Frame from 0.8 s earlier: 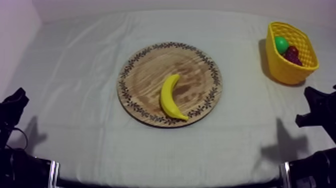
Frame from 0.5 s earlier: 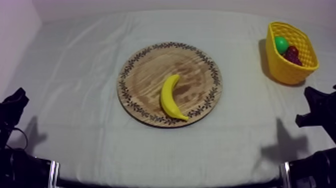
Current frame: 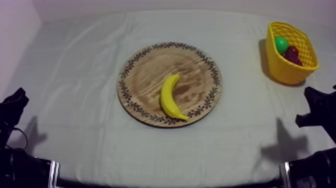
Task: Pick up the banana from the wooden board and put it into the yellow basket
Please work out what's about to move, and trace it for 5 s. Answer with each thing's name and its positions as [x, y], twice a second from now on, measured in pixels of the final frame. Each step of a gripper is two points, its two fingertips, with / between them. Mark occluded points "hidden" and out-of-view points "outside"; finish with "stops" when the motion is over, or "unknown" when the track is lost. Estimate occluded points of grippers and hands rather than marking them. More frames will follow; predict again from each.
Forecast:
yellow banana: [170, 99] [170, 99] [170, 99] [170, 99] [170, 99] [170, 99] [170, 99] [170, 99] [171, 99] [181, 89] [203, 67]
robot's right gripper: [310, 96]/[311, 96] [308, 96]/[309, 96] [316, 79]/[316, 79] [316, 22]/[316, 21] [249, 6]/[250, 6] [200, 38]/[200, 38] [172, 64]/[202, 52] [163, 86]/[196, 72] [164, 98]/[191, 85] [174, 95]/[187, 88] [199, 61]/[213, 56]

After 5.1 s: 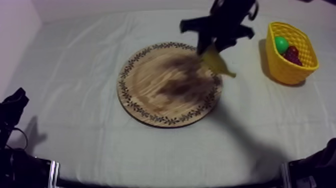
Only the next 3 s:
yellow banana: [213, 57] [266, 23] [289, 32] hidden hidden hidden hidden
robot's right gripper: [209, 49]/[224, 45] [264, 14]/[278, 15] [286, 27]/[300, 30] [288, 20]/[312, 27] [314, 16]/[325, 19] [327, 47]/[330, 46] [311, 92]/[311, 92]

